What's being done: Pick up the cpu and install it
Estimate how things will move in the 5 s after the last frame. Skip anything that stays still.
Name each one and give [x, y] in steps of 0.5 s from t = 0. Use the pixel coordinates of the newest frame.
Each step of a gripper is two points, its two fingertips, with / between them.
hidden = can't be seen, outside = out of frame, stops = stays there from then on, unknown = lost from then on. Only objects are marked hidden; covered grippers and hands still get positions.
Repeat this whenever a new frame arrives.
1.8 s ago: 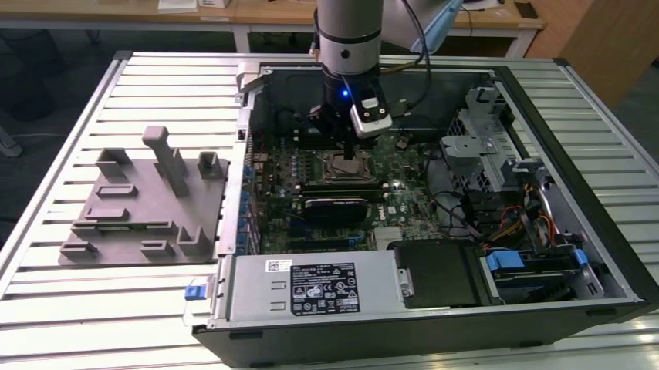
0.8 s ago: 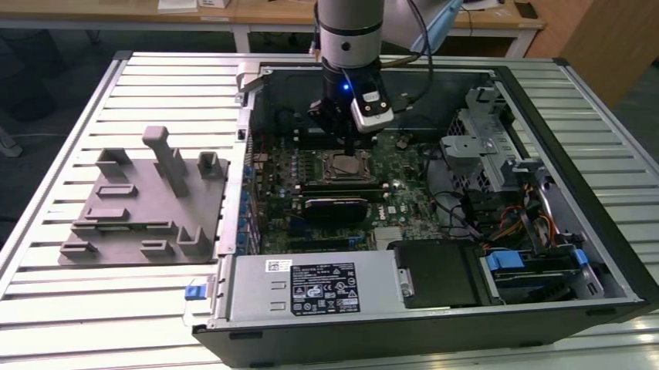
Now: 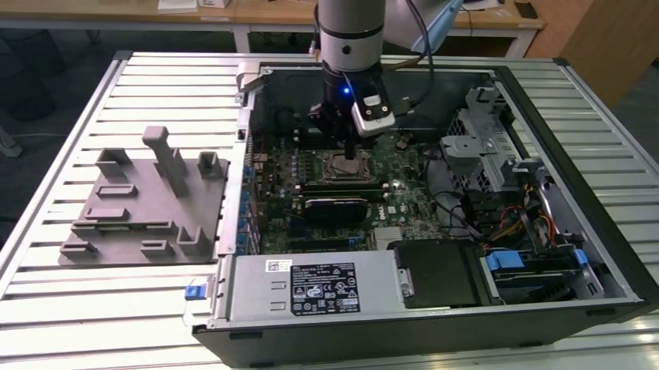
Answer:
gripper: [351, 156]/[350, 156] [351, 160]/[351, 160] [352, 163]/[351, 163] [352, 168]/[352, 168] [352, 171]/[352, 171] [352, 171]/[351, 171] [351, 172]/[350, 172] [344, 174]/[343, 174] [344, 174]/[343, 174] [338, 176]/[337, 176] [332, 177]/[332, 177]

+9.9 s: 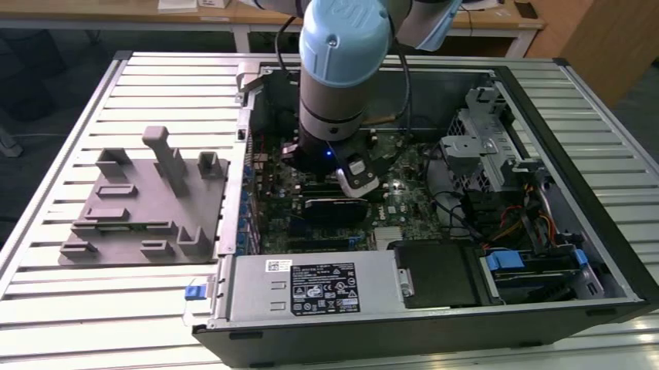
gripper: [320, 178]/[320, 178] [320, 175]/[320, 175] [320, 169]/[320, 169] [321, 163]/[320, 163] [321, 159]/[321, 159] [323, 158]/[323, 158] [329, 158]/[329, 158] [337, 159]/[336, 159] [340, 163]/[340, 163] [340, 167]/[340, 167] [340, 170]/[340, 170]

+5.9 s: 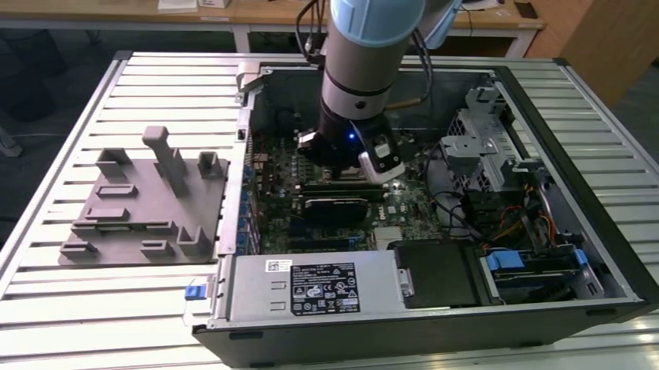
gripper: [335, 175]/[335, 175] [333, 178]/[333, 178] [330, 179]/[330, 179] [326, 177]/[326, 177] [323, 177]/[322, 177] stops

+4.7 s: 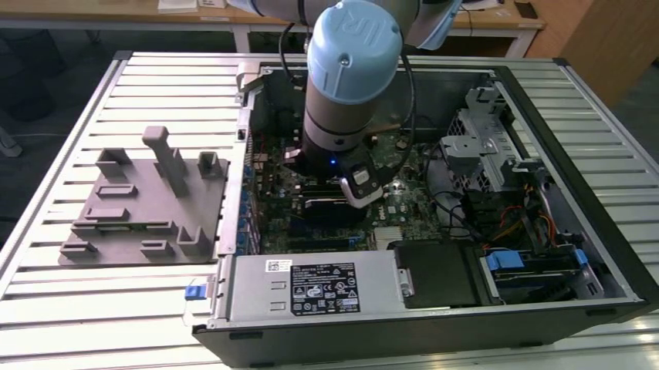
gripper: [322, 180]/[321, 180] [322, 180]/[321, 180] [322, 180]/[321, 180] [322, 179]/[321, 179] [322, 179]/[321, 178] [322, 179]/[321, 179] [322, 178]/[321, 178] [322, 172]/[322, 172] [323, 166]/[322, 166] stops

